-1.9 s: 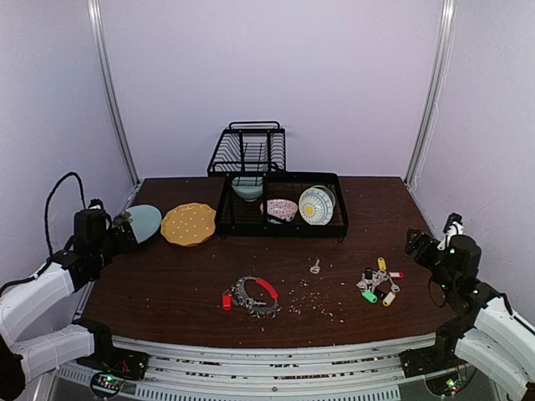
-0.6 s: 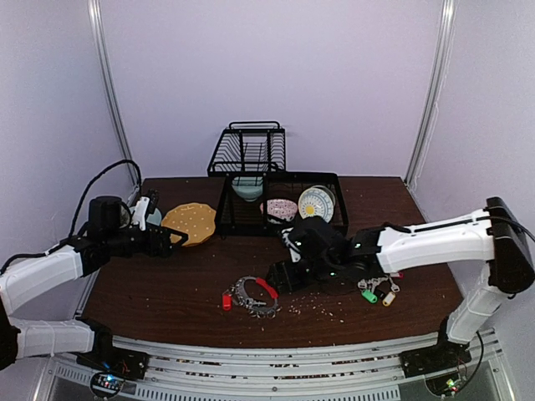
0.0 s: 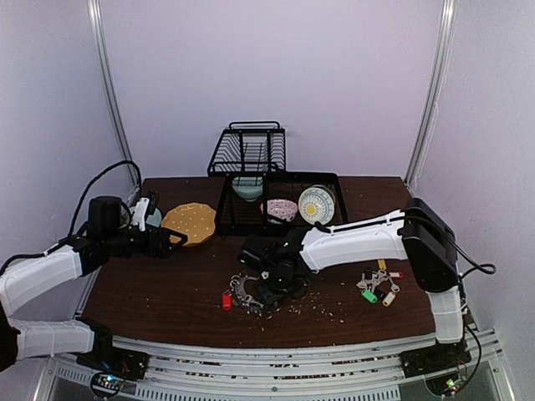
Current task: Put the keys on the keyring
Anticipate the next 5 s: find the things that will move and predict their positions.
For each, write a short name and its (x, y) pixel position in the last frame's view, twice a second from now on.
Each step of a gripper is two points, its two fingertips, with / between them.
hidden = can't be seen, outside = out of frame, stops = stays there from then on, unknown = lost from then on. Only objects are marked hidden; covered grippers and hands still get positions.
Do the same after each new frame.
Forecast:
large metal keyring with red handle: (254, 295) (302, 286) (308, 286) (310, 286) (306, 286) (304, 286) (305, 287) (300, 285) (293, 282) (295, 284) (296, 285)
left gripper: (187, 236)/(186, 241) (187, 236)/(186, 241) (184, 228)/(182, 232) (181, 224)/(181, 228) (181, 224)/(181, 228) (182, 224)/(181, 229) (186, 228)/(185, 233) (197, 232)/(195, 236) (203, 232)/(201, 236) (204, 231)/(202, 235) (209, 229)/(207, 233)
right gripper: (259, 294)/(269, 304) (314, 281)/(320, 286) (273, 286)/(284, 296) (268, 306)/(277, 314) (283, 332)/(293, 339) (306, 302)/(313, 311) (318, 292)/(324, 301) (313, 295)/(320, 304) (300, 304)/(307, 313) (308, 295)/(315, 304) (303, 276)/(310, 285)

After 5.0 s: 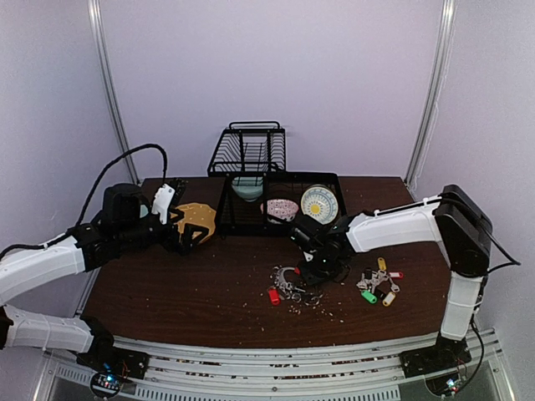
large metal keyring with red handle: (296, 285) (283, 298) (271, 310) (266, 315) (264, 314) (269, 310) (268, 303) (253, 294) (251, 275) (246, 280) (228, 262)
left gripper: (209, 229)/(207, 233) (209, 229)/(207, 233) (208, 229)/(207, 233) (208, 229)/(206, 234) (207, 230)/(206, 234) (206, 222)/(210, 238) (216, 230)/(219, 253) (230, 255)/(230, 263) (233, 260)/(232, 264) (233, 260)/(232, 264) (212, 258)/(211, 262)
right gripper: (303, 276)/(310, 285) (296, 290)/(304, 299) (290, 305)/(298, 314) (286, 322)/(293, 330) (285, 330)/(292, 336) (276, 306)/(280, 311) (259, 281)/(261, 285) (242, 263)/(243, 267) (238, 260)/(238, 264) (235, 260)/(236, 265) (252, 252)/(250, 269)

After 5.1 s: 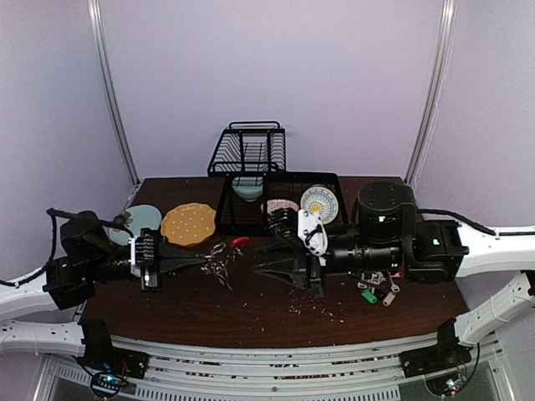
large metal keyring with red handle: (224, 258) (223, 264) (223, 266) (223, 267) (223, 272) (226, 283) (229, 276) (217, 280) (219, 280) (234, 256) (254, 279)
left gripper: (208, 257)/(207, 261) (206, 266)/(206, 270) (209, 265)/(208, 268) (208, 266)/(207, 269) (209, 266)/(208, 270) (210, 262)/(208, 273) (214, 257)/(211, 271) (207, 249)/(204, 261) (196, 236)/(193, 250) (206, 241)/(205, 260) (213, 246)/(219, 267)
right gripper: (255, 250)/(252, 270) (219, 274)/(217, 291) (210, 269)/(210, 282) (215, 252)/(210, 270) (209, 264)/(210, 269) (212, 260)/(213, 264) (221, 249)/(221, 253) (215, 248)/(215, 253) (216, 249)/(217, 253) (215, 220)/(217, 224) (231, 251)/(234, 255)

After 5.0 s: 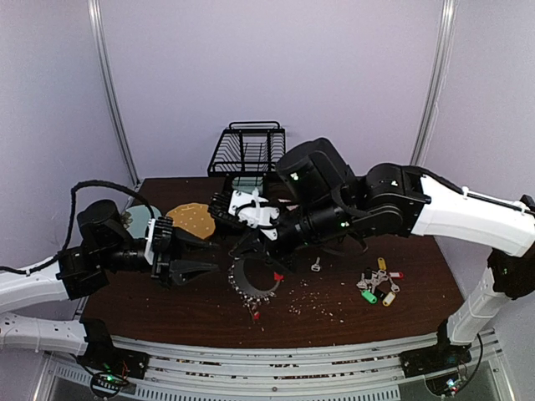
large metal keyring with red handle: (254, 280) (248, 287) (242, 288) (233, 280) (213, 254) (209, 262) (209, 265) (216, 266) (226, 269) (247, 285) (250, 282)
left gripper: (213, 246)/(219, 267) (223, 255)/(224, 266) (227, 260)/(227, 265) (223, 255)/(223, 259) (204, 237)/(203, 242) (201, 239)/(200, 243) (202, 240)/(201, 244) (203, 236)/(203, 245) (205, 228)/(205, 245) (218, 246)/(223, 266) (230, 254)/(232, 269)
right gripper: (232, 251)/(234, 256) (229, 257)/(231, 261) (227, 259)/(230, 263) (227, 258)/(229, 264) (228, 255)/(227, 268) (216, 234)/(216, 249) (209, 236)/(209, 245) (212, 240)/(212, 244) (222, 240)/(223, 244) (240, 257)/(241, 261) (241, 261)/(243, 265)

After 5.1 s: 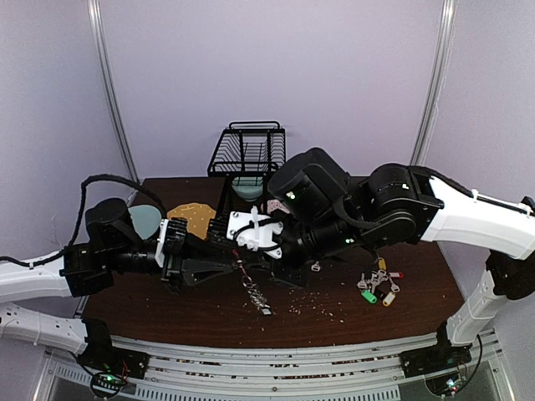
large metal keyring with red handle: (250, 281) (239, 284) (249, 287) (226, 291) (212, 275) (219, 276) (220, 269) (221, 275) (222, 281) (224, 273) (229, 267)
key with yellow tag: (382, 267) (382, 267) (382, 267) hidden hidden (382, 267) (382, 267) hidden hidden hidden (323, 246)
left gripper: (232, 255)/(233, 269) (236, 260)/(236, 267) (237, 261)/(236, 266) (221, 260)/(220, 264) (205, 256)/(204, 260) (211, 249)/(210, 253) (214, 249)/(213, 253) (215, 250)/(215, 255) (217, 251)/(216, 256) (219, 249)/(218, 253) (224, 244)/(223, 248)
right gripper: (241, 261)/(242, 266) (240, 262)/(242, 266) (239, 262)/(241, 267) (246, 264)/(242, 284) (214, 260)/(211, 282) (270, 207)/(267, 215) (363, 251)/(370, 261) (373, 270)/(382, 276) (376, 270)/(383, 273) (368, 257)/(372, 260) (326, 241)/(328, 245)

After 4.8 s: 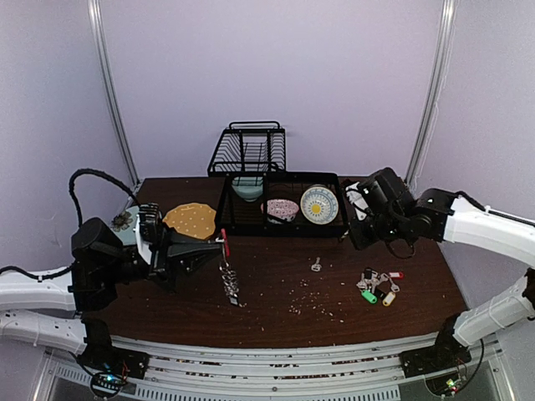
large metal keyring with red handle: (227, 264) (232, 275) (216, 277) (219, 278) (218, 283) (216, 287) (210, 283) (229, 275) (230, 279) (228, 282) (226, 281)
key with yellow tag: (345, 235) (276, 270) (240, 281) (224, 282) (222, 280) (220, 277) (219, 282) (231, 282) (234, 274) (232, 270) (230, 268)
left gripper: (222, 243)/(222, 247) (226, 246)/(226, 250) (212, 253)/(211, 257) (211, 260)/(210, 263) (210, 261)/(209, 264) (210, 262)/(209, 266) (210, 264)/(210, 268) (221, 257)/(220, 261) (224, 252)/(223, 256) stops
right gripper: (349, 231)/(350, 235) (277, 264)/(278, 268) (238, 269)/(240, 273) (223, 266)/(224, 270) (221, 265)/(221, 269) (218, 264)/(219, 268) (217, 269)/(218, 273) (229, 266)/(230, 270) (233, 260)/(233, 264) (231, 257)/(231, 261) (229, 254)/(229, 258)

